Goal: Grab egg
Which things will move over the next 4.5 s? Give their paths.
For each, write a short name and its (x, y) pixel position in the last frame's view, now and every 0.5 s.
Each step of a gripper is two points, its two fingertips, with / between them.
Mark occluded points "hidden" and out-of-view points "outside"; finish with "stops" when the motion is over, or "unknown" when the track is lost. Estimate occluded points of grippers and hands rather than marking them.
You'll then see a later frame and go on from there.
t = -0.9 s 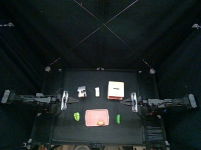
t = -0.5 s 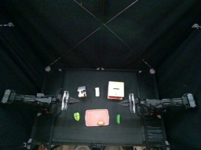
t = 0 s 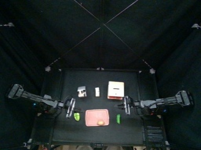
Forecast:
robot's left gripper: (82, 111)/(82, 112) (88, 118)/(88, 118) (94, 121)/(94, 121) (99, 120)/(97, 128) (100, 121)/(99, 129) (101, 120)/(100, 128) (102, 119)/(101, 126) stops

